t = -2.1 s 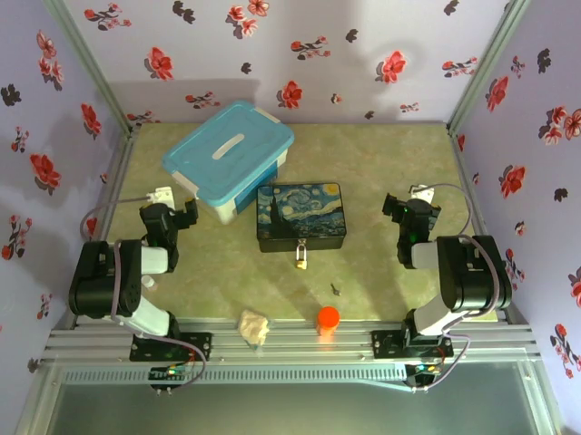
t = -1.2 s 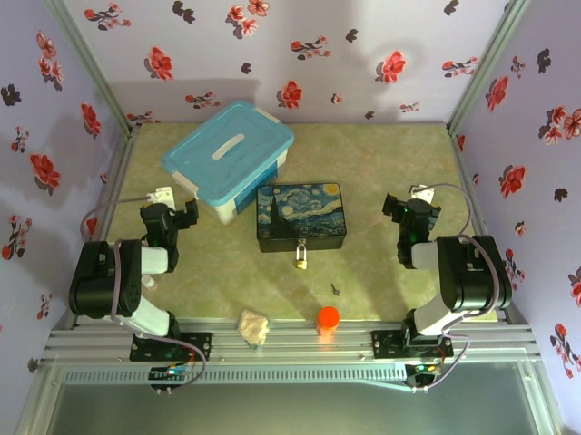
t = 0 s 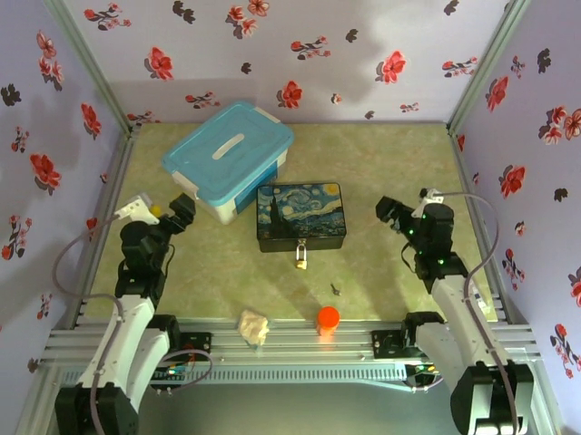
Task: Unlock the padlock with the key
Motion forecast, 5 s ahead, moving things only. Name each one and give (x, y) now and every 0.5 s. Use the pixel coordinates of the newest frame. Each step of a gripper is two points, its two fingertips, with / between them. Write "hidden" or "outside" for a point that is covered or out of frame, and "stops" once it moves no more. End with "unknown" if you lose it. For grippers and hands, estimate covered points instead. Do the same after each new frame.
small metal key: (336, 290) (336, 290) (336, 290) hidden hidden (336, 276) (330, 252) (320, 231) (313, 223) (311, 223) (308, 222)
robot's left gripper: (159, 206)/(184, 193) (233, 239)/(259, 236) (265, 252)/(293, 251) (268, 246)/(296, 244) (265, 245)/(293, 242) (264, 244)/(292, 241) (277, 234)/(301, 229) (298, 226)/(312, 214) (307, 229)/(310, 210) (315, 224)/(311, 205) (311, 221)/(309, 207)
robot's right gripper: (384, 199)/(407, 210) (343, 264)/(355, 264) (341, 286)/(349, 285) (337, 291)/(346, 290) (339, 290)/(342, 289) (340, 280)/(340, 280) (334, 248)/(334, 248) (322, 225)/(322, 225) (318, 216)/(318, 216) (308, 221)/(308, 221) (311, 224)/(311, 224)

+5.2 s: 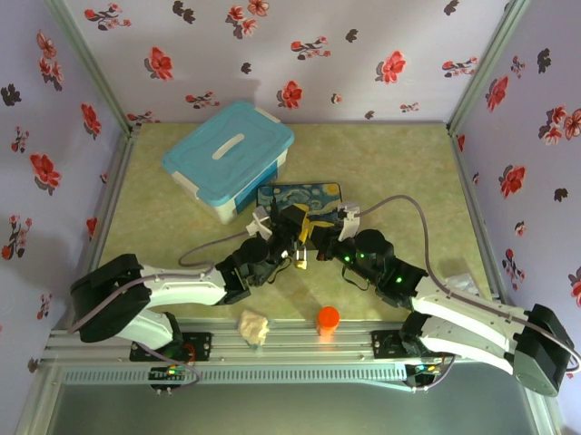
small metal key: (307, 222) (303, 220) (300, 219) (297, 219) (295, 221) (293, 224) (297, 223) (309, 230) (324, 244) (328, 249) (328, 254)
robot's left gripper: (307, 219)/(307, 207) (306, 218)/(307, 212) (306, 217)/(306, 217) (296, 208)/(296, 208) (297, 208)/(297, 208) (297, 206)/(297, 206) (290, 206)/(297, 210) (270, 220)/(290, 223) (283, 251)/(301, 256) (292, 257)/(307, 262) (297, 260)/(308, 263)
robot's right gripper: (312, 225)/(312, 225) (314, 226)/(314, 226) (310, 230)/(329, 226) (317, 215)/(324, 211) (293, 229)/(295, 223) (292, 225)/(292, 223) (297, 227)/(297, 227) (315, 238)/(315, 238) (329, 251)/(329, 251) (332, 255)/(332, 255) (331, 258)/(331, 258)

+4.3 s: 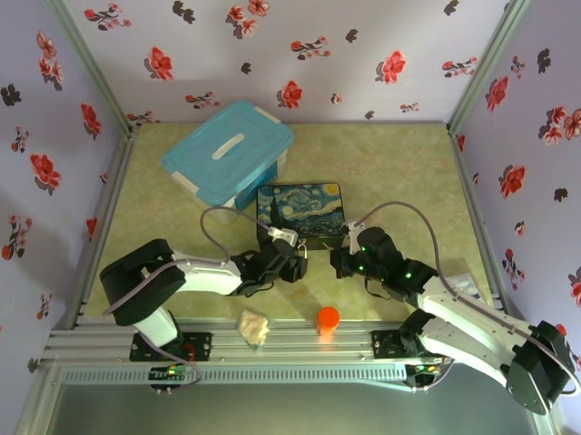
small metal key: (328, 247) (328, 252) (329, 257) (324, 262) (326, 263) (335, 262) (344, 263) (340, 262) (330, 256) stops
brass padlock: (302, 257) (302, 257) (302, 257) (307, 255) (314, 251) hidden hidden hidden (319, 243) stops
Starry Night tin box: (300, 217) (300, 217) (300, 217) (302, 216) (304, 214) (305, 213) (306, 212) (306, 209) (303, 205) stops
robot's left gripper: (287, 257)/(304, 261) (295, 260)/(308, 264) (301, 260)/(309, 262) (304, 260)/(311, 261) (311, 250)/(314, 250) (304, 253)/(319, 252) (316, 248)/(325, 247) (323, 244)/(325, 244) (322, 240)/(324, 239) stops
robot's right gripper: (331, 253)/(331, 253) (331, 257)/(331, 257) (333, 262)/(333, 262) (329, 269)/(329, 269) (328, 270)/(328, 270) (341, 261)/(341, 261) (348, 263)/(348, 263) (340, 270)/(340, 270) (334, 263)/(334, 263) (328, 263)/(328, 263) (329, 262)/(329, 262)

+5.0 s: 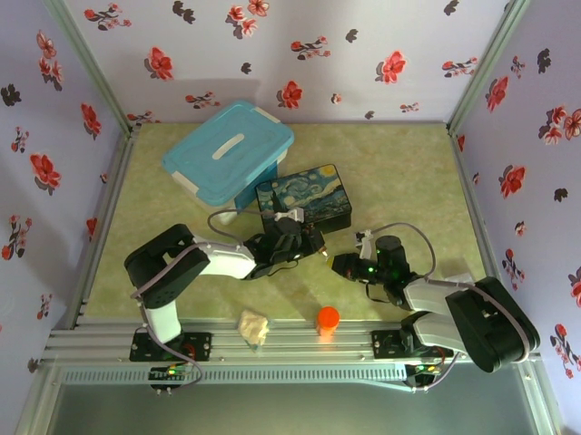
small metal key: (326, 256) (327, 255) (327, 254) (326, 251) (326, 248) (325, 245) (326, 244) (327, 244) (327, 246) (325, 249) (324, 244)
brass padlock: (319, 243) (320, 241) (320, 240) (319, 238) (319, 235) (320, 230) (323, 230) (321, 234) (317, 238) (313, 241) (312, 243)
Starry Night tin box: (303, 204) (304, 202) (304, 201) (303, 200) (304, 198) (308, 198) (314, 198) (313, 201) (309, 203) (305, 204) (304, 205)
robot's left gripper: (321, 238)/(323, 237) (322, 237)/(324, 236) (323, 236)/(325, 234) (322, 235)/(324, 234) (323, 231)/(325, 230) (325, 229)/(327, 228) (331, 229)/(333, 228) (326, 233)/(328, 233) (322, 232)/(324, 232) (317, 239)/(319, 239) (313, 243)/(320, 241)
robot's right gripper: (329, 262)/(329, 262) (330, 260)/(330, 260) (330, 258)/(330, 258) (327, 258)/(327, 258) (327, 253)/(327, 253) (326, 253)/(326, 253) (327, 249)/(327, 249) stops

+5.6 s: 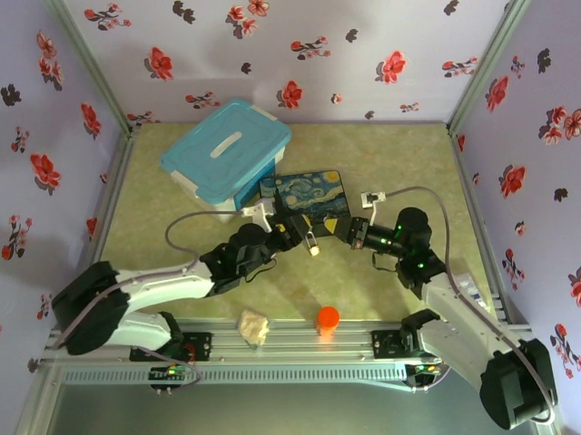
small metal key: (326, 217) (305, 231) hidden hidden (290, 230) (291, 230) (290, 231) (287, 230) (284, 229) (289, 232) (290, 228)
robot's left gripper: (294, 225)/(308, 219) (295, 228)/(305, 220) (296, 230)/(299, 220) (297, 226)/(296, 216) (292, 228)/(291, 219) (290, 228)/(291, 223) (286, 226)/(287, 223) (280, 222)/(280, 222) (279, 221)/(279, 221) (284, 224)/(284, 224) (285, 220)/(285, 220)
robot's right gripper: (327, 223)/(327, 223) (301, 239)/(301, 239) (291, 235)/(291, 235) (285, 227)/(285, 227) (289, 234)/(289, 234) (291, 236)/(291, 236) (292, 236)/(292, 236) (292, 242)/(297, 239) (302, 218)/(310, 221) (297, 221)/(298, 223) (294, 228)/(295, 229)

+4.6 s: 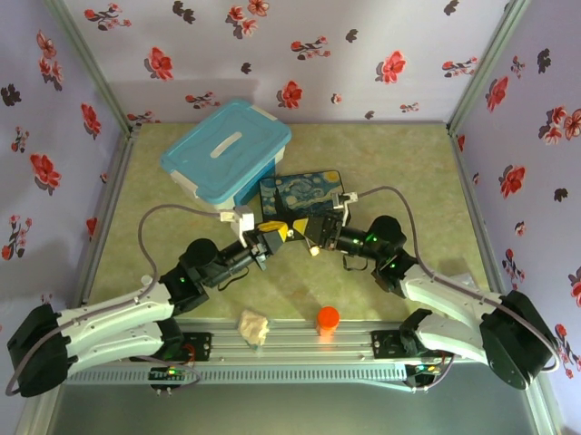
small metal key: (290, 232) (290, 227) (292, 228) (294, 230) (293, 228) (297, 227) hidden hidden hidden (310, 230) (310, 230)
robot's left gripper: (286, 225)/(286, 225) (286, 220)/(286, 220) (289, 220)/(289, 220) (291, 221)/(291, 221) (291, 220)/(291, 220) (290, 217)/(293, 220) (286, 224)/(291, 216) (301, 231)/(303, 221) (307, 230)/(307, 226) (307, 227)/(307, 227) (304, 224)/(304, 224)
robot's right gripper: (296, 223)/(296, 225) (294, 231)/(294, 232) (296, 239)/(297, 237) (296, 236)/(298, 233) (295, 231)/(295, 229) (298, 229)/(298, 229) (310, 237)/(310, 237) (308, 239)/(308, 239) (305, 240)/(305, 240) (306, 239)/(306, 239) (311, 238)/(332, 220)

